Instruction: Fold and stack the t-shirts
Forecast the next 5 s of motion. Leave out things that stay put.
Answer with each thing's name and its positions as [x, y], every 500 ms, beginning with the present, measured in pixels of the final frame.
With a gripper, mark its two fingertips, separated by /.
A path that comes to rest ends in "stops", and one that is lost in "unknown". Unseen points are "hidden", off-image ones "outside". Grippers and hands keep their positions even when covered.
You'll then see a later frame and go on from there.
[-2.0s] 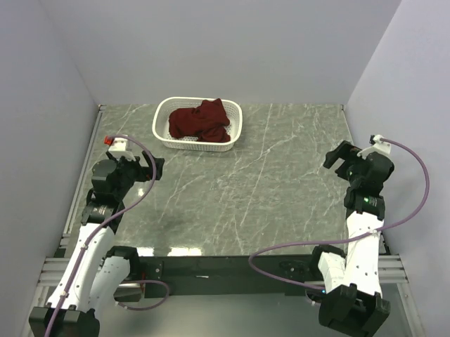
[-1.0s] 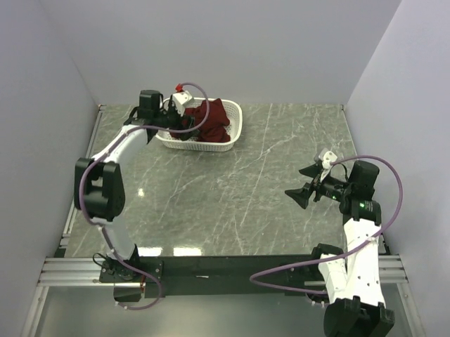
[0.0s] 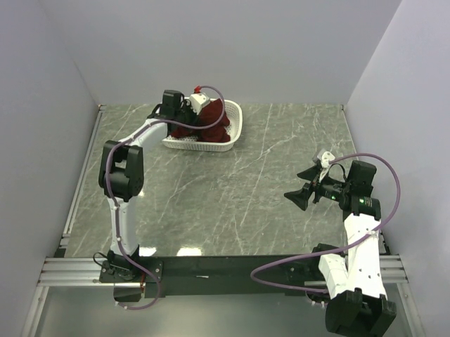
dark red t-shirt: [203, 122] [205, 109] [207, 95] [208, 118] [231, 142] [249, 179] [248, 190] stops
white perforated plastic basket: [198, 124] [198, 124] [198, 124] [198, 124] [198, 124] [198, 124] [198, 124] [198, 124] [198, 124] [198, 122] [172, 132]
robot's left gripper: [199, 122]/[199, 122] [198, 66]/[198, 66] [197, 19]/[197, 19] [198, 22]/[198, 22] [233, 81]/[233, 81] [243, 125]/[243, 125] [216, 139]/[233, 151] [162, 137]/[183, 129] [143, 119]/[162, 116] [157, 127]/[163, 126] [135, 150]/[137, 148]

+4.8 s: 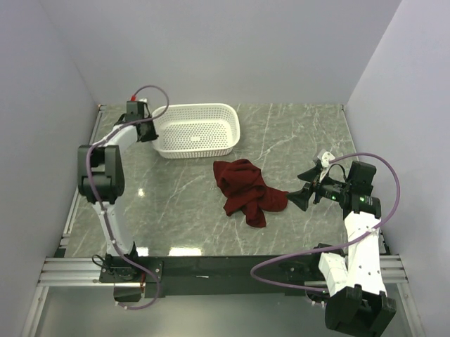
dark red t-shirt: [248, 190] [248, 190] [248, 190] [248, 190] [248, 190] [248, 190] [249, 190] [248, 188] [240, 153] [210, 139] [225, 179]
white perforated plastic basket: [195, 131] [138, 134] [106, 134] [105, 136] [105, 136] [105, 136] [105, 136] [105, 136] [105, 136] hidden [105, 136]
robot's left gripper: [154, 137]/[156, 137] [115, 171]/[116, 169] [106, 170]/[105, 167] [103, 178]/[102, 156] [125, 158]/[138, 142] [206, 169]/[220, 186] [226, 173]/[226, 173] [226, 170]/[226, 170] [195, 134]/[195, 134] [142, 74]/[142, 74] [242, 116]/[242, 116]
robot's right gripper: [285, 194]/[297, 175] [285, 195]/[296, 176] [285, 195]/[297, 176] [285, 195]/[297, 176] [279, 200]/[288, 180] [272, 194]/[280, 179] [265, 193]/[274, 180] [259, 184]/[259, 183] [279, 130]/[279, 130] [305, 122]/[305, 122] [287, 160]/[287, 160]

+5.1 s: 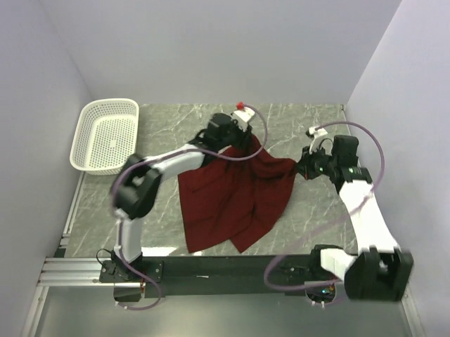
robot's left gripper: [243, 129]/[250, 135] [219, 97]/[238, 107] [178, 165]/[196, 172] [145, 168]/[171, 172] [143, 170]/[169, 174] [144, 170]/[170, 174] [146, 170]/[172, 175] stops
robot's right gripper: [294, 167]/[294, 167] [300, 163]/[315, 156] [265, 178]/[273, 164] [240, 167]/[243, 156] [243, 174]/[246, 163] [245, 169]/[247, 164] [245, 168]/[247, 163] [245, 165]/[248, 158] [244, 169]/[247, 159] [247, 164]/[249, 160] [251, 152]/[251, 152]

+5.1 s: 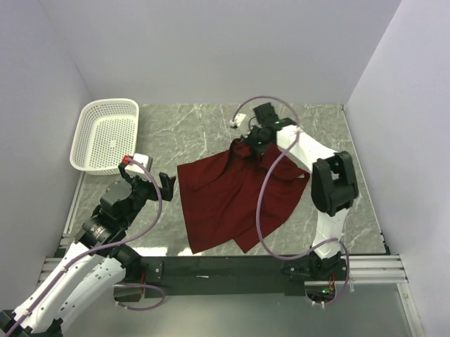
dark red t-shirt: [236, 192] [241, 190] [244, 186] [244, 186] [244, 186] [240, 183] [238, 174] stops
robot's left gripper: [150, 170]/[175, 176] [173, 176]/[194, 184] [191, 180]/[207, 190] [188, 185]/[198, 192] [193, 187]/[193, 187] [185, 152]/[185, 152] [179, 133]/[179, 133] [172, 120]/[184, 120] [162, 125]/[179, 127] [171, 207]/[183, 198] [173, 228]/[186, 215]
robot's right gripper: [253, 150]/[253, 150] [290, 123]/[290, 123] [298, 114]/[298, 114] [298, 114]/[298, 114] [297, 117]/[297, 117] [303, 113]/[303, 113] [301, 109]/[301, 109] [298, 106]/[315, 107] [290, 160]/[296, 143] [267, 248]/[256, 231] [253, 239]/[247, 228]

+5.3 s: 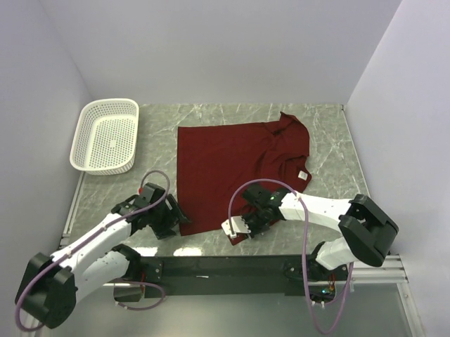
dark red t-shirt: [237, 173] [245, 178] [254, 183] [260, 186] stops
robot's left gripper: [175, 233]/[189, 221] [177, 234]/[192, 223] [175, 228]/[191, 218] [178, 222]/[195, 214] [175, 161]/[194, 158] [178, 146]/[190, 143] [168, 137]/[181, 133] [165, 140]/[176, 134] [166, 139]/[177, 134] [168, 140]/[179, 134] [180, 139]/[192, 136]
robot's right gripper: [251, 235]/[249, 231] [268, 224]/[268, 224] [326, 230]/[326, 230] [349, 245]/[347, 224] [321, 170]/[331, 159] [298, 118]/[310, 108] [291, 121]/[300, 111] [286, 120]/[294, 112] [283, 118]/[286, 114] [284, 115]/[284, 115] [287, 111]/[287, 111]

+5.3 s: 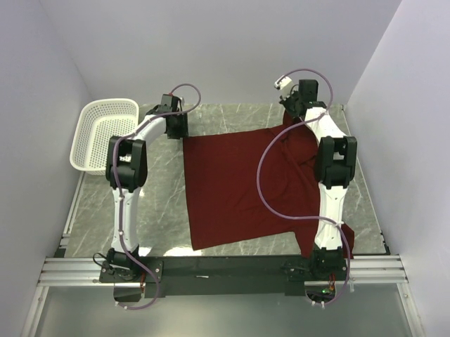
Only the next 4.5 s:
dark red t-shirt: [260, 186] [260, 186] [256, 179] [239, 143] [245, 102] [236, 133] [227, 165] [230, 165] [230, 151] [236, 137]
robot's left gripper: [181, 138]/[189, 137] [185, 138]/[187, 138] [183, 135]/[183, 135] [150, 92]/[150, 92] [79, 49]/[79, 49] [41, 39]/[41, 39] [150, 98]/[150, 98] [174, 109]/[174, 109] [131, 66]/[131, 66] [73, 21]/[73, 21]
robot's right gripper: [288, 108]/[288, 108] [290, 110]/[290, 110] [293, 110]/[293, 110] [334, 64]/[334, 64] outside outside [329, 111]/[329, 111] [316, 117]/[316, 117] [299, 56]/[299, 56] [395, 28]/[395, 28]

